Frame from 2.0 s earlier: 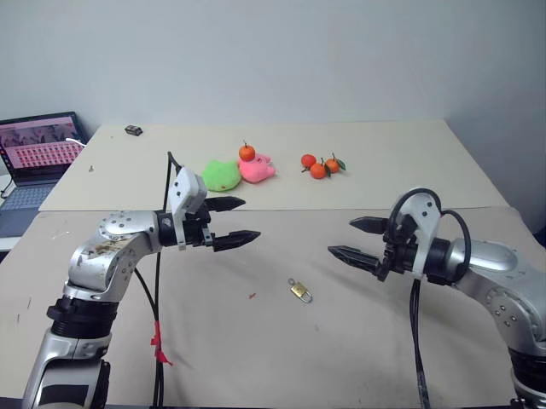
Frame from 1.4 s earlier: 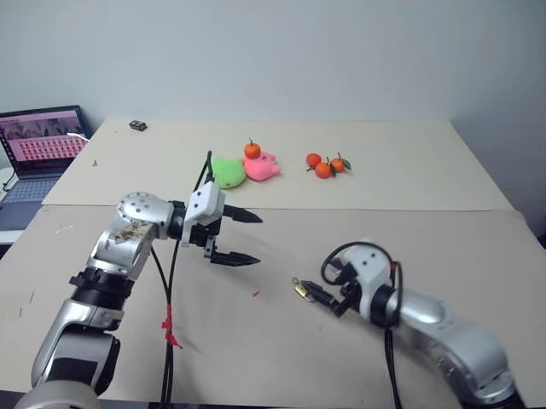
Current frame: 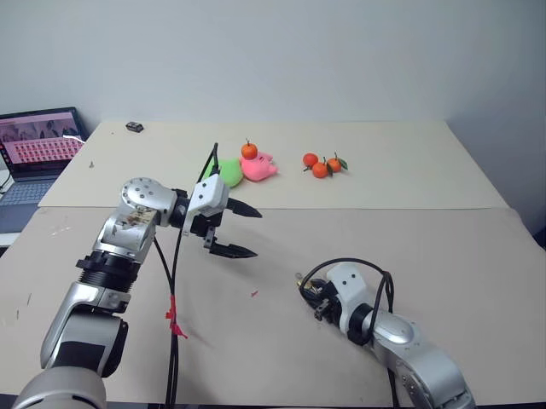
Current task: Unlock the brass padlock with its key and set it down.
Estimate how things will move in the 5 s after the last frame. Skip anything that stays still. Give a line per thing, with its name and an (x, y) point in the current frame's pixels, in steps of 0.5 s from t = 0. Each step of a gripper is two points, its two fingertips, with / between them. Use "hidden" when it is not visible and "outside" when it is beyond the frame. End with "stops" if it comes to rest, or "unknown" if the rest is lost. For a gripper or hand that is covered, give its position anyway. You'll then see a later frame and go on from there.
brass padlock: (308, 287) (314, 273) (323, 256) (304, 248) (299, 253) (300, 255) (299, 256) (299, 256) (302, 252) (306, 249) (303, 256)
small silver key: (299, 277) (305, 264) (310, 248) (288, 243) (283, 248) (285, 250) (284, 251) (284, 251) (288, 247) (292, 244) (289, 251)
left gripper: (263, 216)/(258, 255) (269, 221)/(266, 259) (270, 220)/(272, 251) (277, 241)/(284, 260) (274, 248)/(283, 266) (273, 244)/(283, 262) (275, 242)/(284, 259) (279, 240)/(286, 256) (286, 241)/(290, 251) (293, 241)/(293, 245) (291, 249)/(291, 253)
right gripper: (313, 282)/(303, 292) (319, 269)/(310, 279) (324, 248)/(315, 260) (300, 239)/(295, 253) (295, 244)/(291, 260) (297, 246)/(292, 262) (296, 247)/(291, 263) (296, 246)/(292, 263) (300, 243)/(295, 259) (304, 239)/(299, 255) (299, 246)/(294, 263)

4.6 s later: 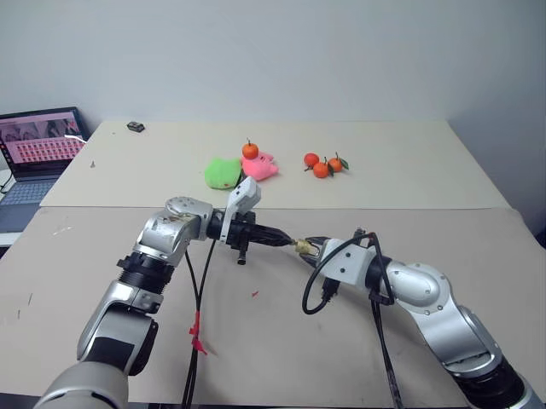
brass padlock: (307, 248) (302, 257) (301, 258) (301, 258) (301, 258) (301, 258) (301, 258) (300, 260) (299, 260) (306, 241) (308, 224)
small silver key: (293, 243) (289, 252) (288, 253) (288, 253) (288, 253) hidden hidden hidden hidden hidden hidden
left gripper: (294, 241)/(293, 244) (290, 249)/(290, 255) (292, 247)/(293, 259) (300, 249)/(301, 258) (304, 254)/(303, 262) (303, 256)/(302, 260) (303, 257)/(302, 259) (303, 258)/(302, 261) (303, 255)/(302, 259) (309, 235)/(307, 239) (312, 217)/(310, 220)
right gripper: (305, 239)/(299, 255) (299, 246)/(294, 263) (298, 248)/(293, 265) (298, 248)/(293, 265) (298, 248)/(293, 264) (298, 249)/(293, 263) (299, 252)/(295, 262) (306, 244)/(299, 259) (324, 229)/(311, 258) (337, 238)/(320, 272) (330, 235)/(317, 258)

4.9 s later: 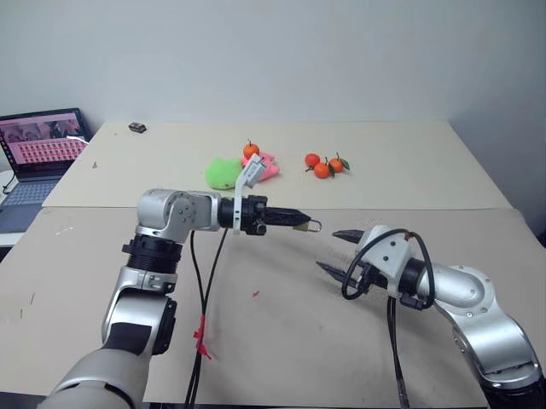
brass padlock: (307, 225) (311, 220) (314, 222) (315, 224) (315, 227) (308, 235) (305, 237) (287, 252) (303, 282) (296, 284) (287, 283)
left gripper: (311, 218)/(309, 222) (317, 212)/(314, 216) (318, 215)/(316, 218) (320, 217)/(317, 220) (320, 220)/(318, 224) (313, 230)/(311, 233) (309, 232)/(306, 235) (291, 247)/(288, 251) (307, 276)/(304, 279) (304, 272)/(295, 279) (233, 251)/(228, 255)
right gripper: (332, 234)/(316, 262) (323, 239)/(322, 241) (322, 232)/(321, 235) (321, 229)/(320, 231) (321, 229)/(320, 232) (327, 229)/(326, 232) (329, 226)/(328, 228) (339, 218)/(324, 242) (330, 225)/(310, 261) (331, 227)/(309, 262) (323, 225)/(303, 262)

